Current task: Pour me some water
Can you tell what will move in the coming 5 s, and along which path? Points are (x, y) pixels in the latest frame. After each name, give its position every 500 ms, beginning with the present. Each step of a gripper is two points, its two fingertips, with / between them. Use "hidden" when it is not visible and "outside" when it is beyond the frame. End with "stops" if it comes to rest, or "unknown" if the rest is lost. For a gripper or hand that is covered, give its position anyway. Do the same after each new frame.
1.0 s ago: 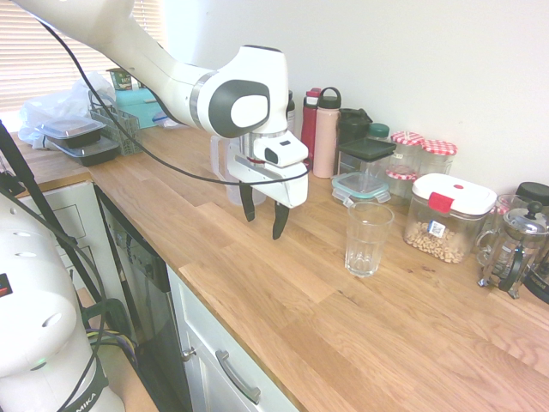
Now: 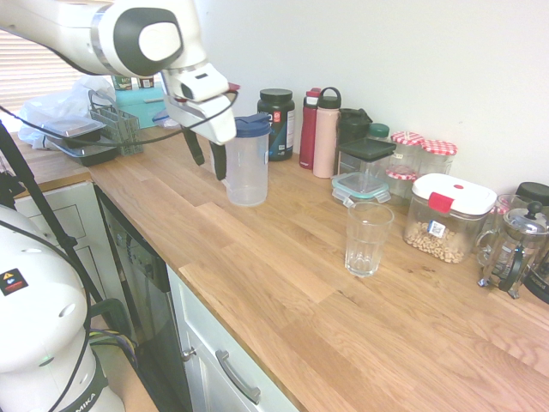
clear pitcher with blue lid: (244, 160) (244, 160) (244, 160) (245, 160) (249, 157) (257, 161) (276, 192) (296, 224) (324, 244) (361, 254) (391, 256)
gripper: (220, 171)/(200, 158) (218, 157)/(201, 147) (231, 159)/(215, 151) (231, 158)/(222, 153) (228, 156)/(226, 155) (235, 146)/(233, 145) (243, 163)/(240, 162) (262, 212)/(256, 210) (341, 248)/(334, 246) (380, 257)/(373, 257) (394, 226)/(387, 228)

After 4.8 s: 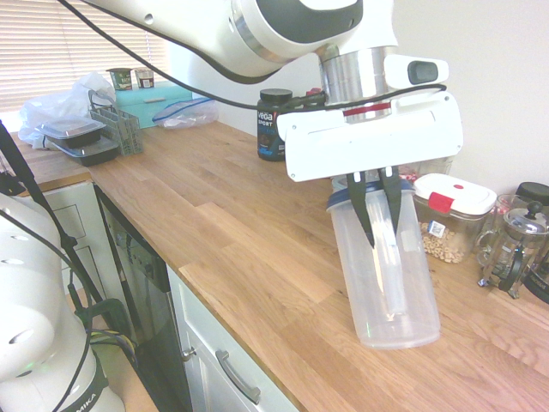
clear pitcher with blue lid: (383, 260) (402, 250) (420, 239) (429, 246) (437, 258) (415, 239) (382, 210) (340, 184) (296, 159) (255, 136) (251, 148)
gripper: (385, 231)/(378, 233) (409, 207)/(402, 209) (417, 195)/(410, 197) (420, 202)/(412, 203) (425, 240)/(417, 238) (399, 232)/(393, 229) (344, 201)/(340, 199) (227, 140)/(224, 139) (223, 127)/(220, 126) (233, 130)/(231, 129) (231, 141)/(230, 140)

